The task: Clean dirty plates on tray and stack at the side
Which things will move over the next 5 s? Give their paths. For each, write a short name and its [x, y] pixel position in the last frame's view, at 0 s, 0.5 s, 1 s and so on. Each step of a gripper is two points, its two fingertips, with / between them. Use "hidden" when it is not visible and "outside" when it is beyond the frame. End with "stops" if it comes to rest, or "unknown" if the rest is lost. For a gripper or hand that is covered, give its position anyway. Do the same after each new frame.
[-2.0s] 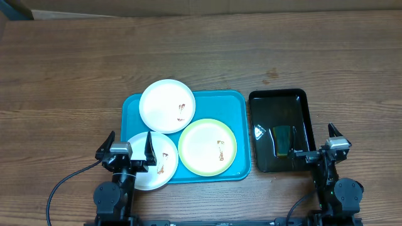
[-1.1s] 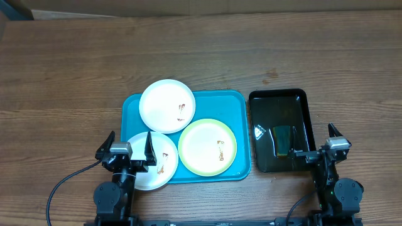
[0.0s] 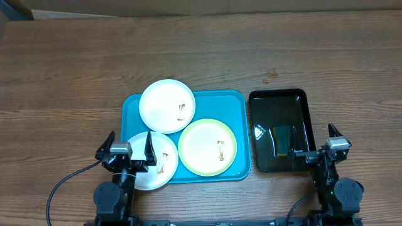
robot's left gripper: [114, 132]/[148, 133] [98, 125]/[137, 126] [113, 92]/[150, 90] [170, 136]/[181, 136] [175, 144]/[187, 145] [178, 145]/[185, 145] [181, 144]/[187, 144] [184, 146]/[185, 146] stops
robot's right gripper: [292, 130]/[327, 125] [292, 130]/[327, 125] [292, 130]/[327, 125] [292, 130]/[327, 125] [292, 130]/[327, 125] [292, 130]/[327, 125] [292, 130]/[327, 125] [292, 130]/[327, 125] [291, 130]/[322, 127] [302, 131]/[335, 136] [286, 142]/[310, 150]

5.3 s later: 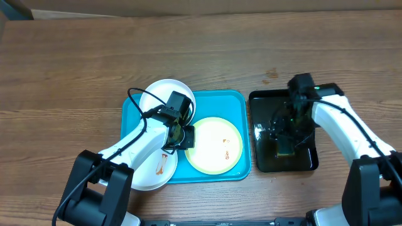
green and yellow sponge: [283, 141] [283, 142] [285, 148] [285, 148] [285, 146] [286, 144] [286, 139] [285, 132] [281, 135] [248, 128] [234, 133]
robot's right gripper: [273, 143]/[296, 147] [274, 150]/[295, 153] [273, 157]/[295, 160] [270, 141]/[291, 142] [269, 146]/[295, 148] [284, 153]/[285, 153] [286, 143]/[286, 143] [286, 138]/[286, 138] [282, 139]/[283, 139] [253, 133]/[253, 133] [230, 133]/[230, 133]

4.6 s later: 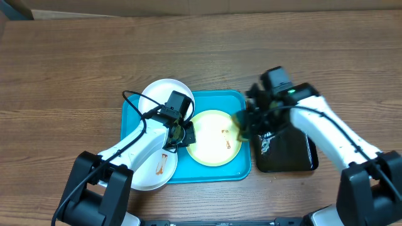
yellow plate: [214, 138] [214, 138] [214, 138] [214, 138] [214, 138] [213, 138] [213, 138] [213, 138] [213, 137] [208, 132] [203, 126]
green and yellow sponge: [241, 126] [232, 135] [231, 139] [231, 139] [232, 140] [231, 142] [225, 142] [227, 132] [246, 113] [274, 133] [285, 143]
robot's left gripper: [186, 140]/[186, 140] [186, 140]/[186, 140] [186, 140]/[186, 140] [186, 140]/[186, 140] [186, 140]/[186, 140] [186, 140]/[186, 140] [186, 140]/[186, 140] [186, 140]/[186, 140] [186, 140]/[186, 140] [182, 140]/[182, 140] [173, 126]/[174, 126]
robot's right gripper: [243, 133]/[243, 133] [229, 133]/[230, 133] [231, 144]/[247, 139] [228, 140]/[241, 136] [236, 141]/[236, 141] [231, 144]/[232, 144] [225, 144]/[225, 144] [215, 138]/[215, 138] [250, 118]/[250, 118] [285, 136]/[285, 136] [286, 145]/[286, 145]

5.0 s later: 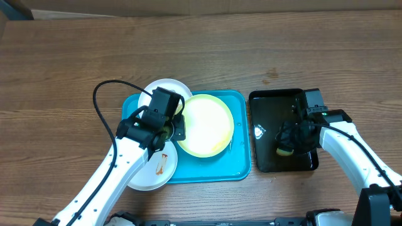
yellow plate: [203, 126] [201, 116] [213, 103] [256, 98] [281, 96] [285, 93] [283, 89] [281, 84] [244, 77] [199, 69] [154, 61]
robot's left gripper: [173, 126]/[174, 126] [170, 115]/[170, 115] [185, 101]/[185, 101] [234, 89]/[234, 89] [253, 86]/[253, 86] [257, 79]/[257, 79] [271, 74]/[271, 75] [275, 69]/[275, 69] [268, 71]/[268, 71] [239, 66]/[239, 67] [120, 71]/[121, 71]
robot's right gripper: [286, 145]/[286, 145] [278, 144]/[297, 149] [290, 111]/[317, 124] [326, 105]/[350, 125] stops

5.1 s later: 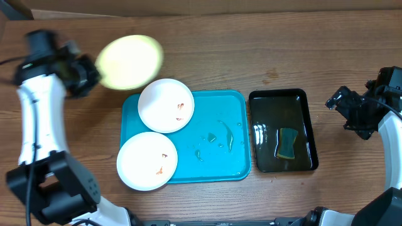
yellow plate: [129, 62] [79, 97] [82, 113] stops
stained white plate: [166, 105] [166, 105] [166, 105] [166, 105] [166, 105] [166, 105] [176, 107] [187, 109] [191, 110] stops
robot's left gripper: [98, 77]/[98, 77] [57, 116]/[57, 116] [54, 135]/[69, 109] [110, 102]/[126, 91] [132, 104]/[155, 102] [134, 107]/[156, 106] [143, 112]/[161, 110] [172, 121]/[187, 119] [169, 113]/[184, 112] [149, 101]/[165, 99] [167, 108]/[175, 107]

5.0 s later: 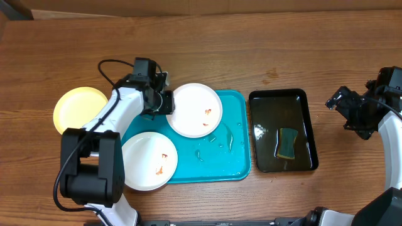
stained white plate: [194, 110] [204, 119] [203, 119] [204, 120] [207, 131] [206, 130] [210, 124] stops
robot's left gripper: [167, 108]/[175, 107] [176, 121]/[183, 121] [174, 109]/[183, 110] [177, 124]/[179, 124] [179, 127]/[183, 128] [181, 120]/[184, 120] stops
robot's right gripper: [326, 105]/[350, 125] [326, 105]/[350, 125] [326, 105]/[350, 125] [326, 105]/[350, 125] [326, 105]/[350, 125] [318, 101]/[339, 120] [285, 134]/[308, 142] [281, 147]/[299, 152] [276, 148]/[297, 153] [278, 139]/[294, 143] [270, 138]/[296, 144]

